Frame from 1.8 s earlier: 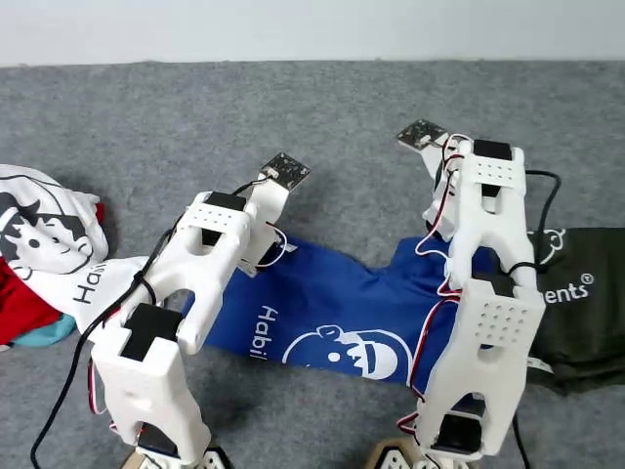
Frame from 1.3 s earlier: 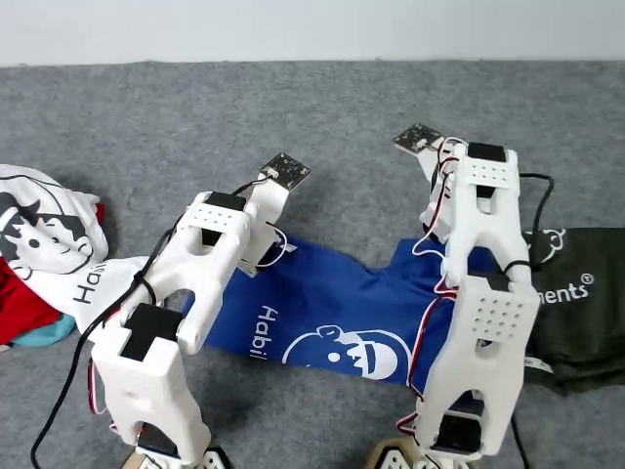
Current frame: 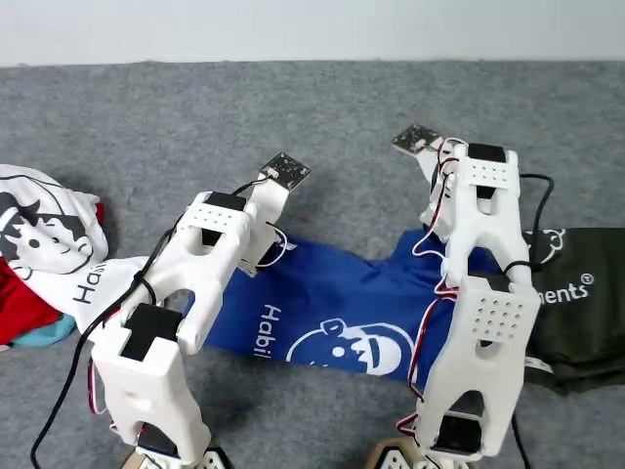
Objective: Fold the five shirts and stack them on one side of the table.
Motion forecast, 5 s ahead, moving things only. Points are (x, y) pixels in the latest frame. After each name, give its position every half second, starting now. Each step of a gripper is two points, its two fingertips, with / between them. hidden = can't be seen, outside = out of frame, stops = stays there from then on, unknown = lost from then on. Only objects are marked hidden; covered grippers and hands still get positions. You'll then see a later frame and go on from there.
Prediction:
blue printed shirt: (347, 308) (341, 303) (334, 298) (332, 296) (332, 296) (335, 296) (338, 301) (341, 306) (345, 312) stops
left gripper: (237, 264)/(243, 268) (226, 261)/(231, 264) (214, 257)/(220, 260) (210, 250)/(224, 255) (212, 240)/(238, 247) (216, 319)/(227, 324) (217, 310)/(228, 316) (218, 301)/(229, 307) (219, 292)/(229, 298) (208, 285)/(219, 291) (197, 278)/(209, 284)
right gripper: (443, 249)/(450, 245) (448, 238)/(460, 232) (452, 227)/(471, 218) (449, 264)/(469, 256) (439, 333)/(459, 326) (445, 359)/(455, 354) (457, 363)/(467, 359) (469, 366)/(479, 363) (481, 370)/(491, 368) (502, 361)/(514, 360) (523, 352)/(538, 352)

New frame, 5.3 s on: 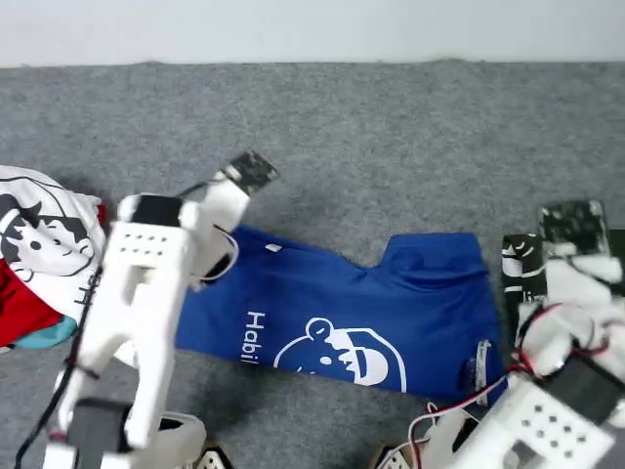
left gripper: (190, 274)/(203, 279) (179, 291)/(188, 297) (179, 291)/(188, 297) (179, 291)/(188, 297) (179, 291)/(188, 297) (179, 291)/(188, 297) (179, 291)/(188, 297) (186, 295)/(196, 301) (203, 259)/(214, 265) (221, 250)/(230, 256) (222, 252)/(228, 256)
right gripper: (535, 347)/(552, 347) (509, 272)/(527, 263) (466, 254)/(483, 243) (453, 272)/(467, 262) (455, 277)/(462, 272) (454, 295)/(461, 290) (455, 329)/(462, 324) (443, 314)/(454, 306) (405, 316)/(421, 305) (402, 326)/(416, 317) (400, 335)/(406, 330)

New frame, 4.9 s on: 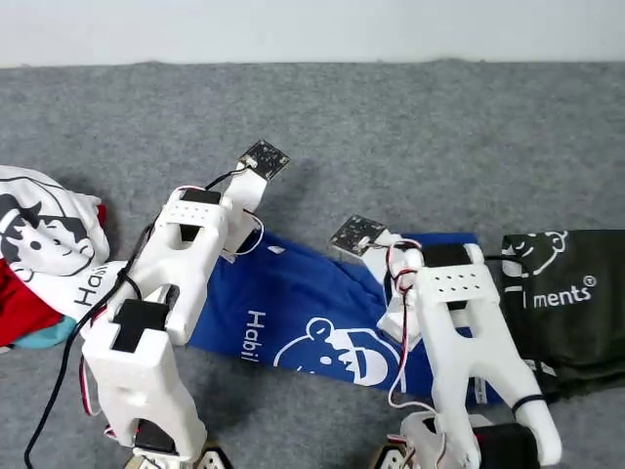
right gripper: (404, 326)/(411, 321) (381, 367)/(388, 362) (414, 321)/(423, 316) (429, 296)/(439, 290) (434, 296)/(443, 290) (430, 329)/(438, 324) (432, 303)/(442, 298) (436, 276)/(449, 270) (451, 246)/(469, 237) (451, 247)/(469, 238) (453, 253)/(461, 247)

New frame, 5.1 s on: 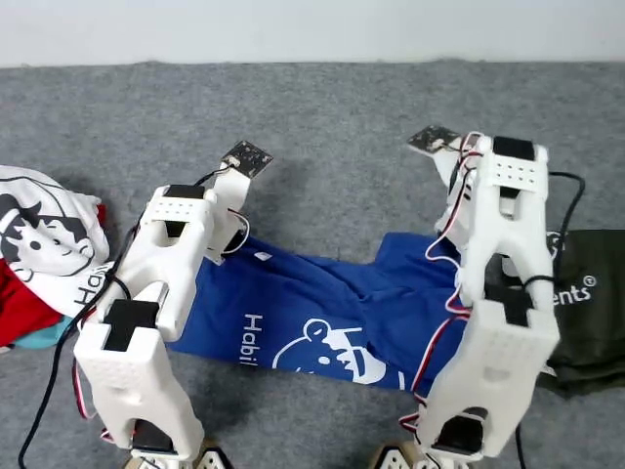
blue printed shirt: (341, 314) (338, 317) (333, 319) (330, 320) (330, 320) (330, 320) (331, 320) (343, 320) (369, 325) (391, 327) (405, 327)
left gripper: (213, 252)/(219, 256) (213, 252)/(219, 256) (213, 252)/(219, 256) (186, 242)/(205, 246) (172, 264)/(200, 267) (161, 295)/(198, 297) (186, 306)/(195, 308) (221, 293)/(230, 296) (292, 295)/(299, 299) (356, 308)/(362, 313) (400, 322)/(405, 327)
right gripper: (453, 254)/(460, 249) (444, 291)/(451, 286) (446, 334)/(453, 329) (436, 359)/(445, 353) (437, 361)/(447, 353) (442, 358)/(454, 349) (444, 357)/(456, 347) (462, 329)/(476, 320) (477, 316)/(490, 307) outside outside

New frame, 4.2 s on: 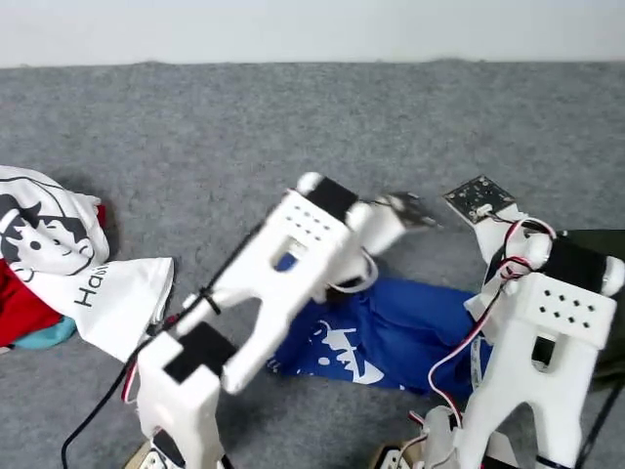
blue printed shirt: (383, 327) (397, 327) (411, 327) (425, 326) (426, 328) (426, 328) (424, 328) (422, 327) (420, 321) (418, 308) (508, 293)
left gripper: (330, 300)/(337, 305) (374, 314)/(379, 319) (417, 327)/(422, 333) (461, 341)/(464, 347) (465, 343)/(468, 351) (459, 291)/(467, 311) (424, 280)/(433, 295) (389, 269)/(399, 279) (402, 233)/(410, 244) (399, 231)/(408, 241) (386, 219)/(396, 229)
right gripper: (481, 315)/(495, 306) outside outside outside outside outside outside (472, 337)/(496, 334) (451, 322)/(475, 318) (452, 305)/(462, 301) (533, 303)/(540, 304)

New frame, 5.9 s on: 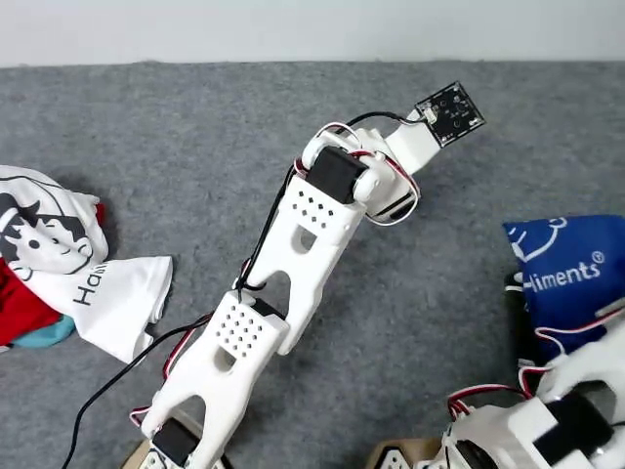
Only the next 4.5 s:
white printed shirt: (72, 261) (72, 261) (72, 261) (72, 261) (77, 261) (121, 262) (236, 270) (263, 272) (268, 272) (270, 273)
left gripper: (376, 209)/(386, 219) (360, 199)/(371, 208) (190, 135)/(222, 140) (65, 178)/(95, 169) (12, 217)/(14, 205) (104, 213)/(111, 211) (320, 261)/(327, 266) (363, 275)/(371, 281) (362, 279)/(372, 287) (361, 282)/(373, 291)
right gripper: (615, 326)/(620, 332) (611, 328)/(618, 340) (592, 309)/(608, 325) (556, 283)/(577, 296) (539, 279)/(560, 290) stops

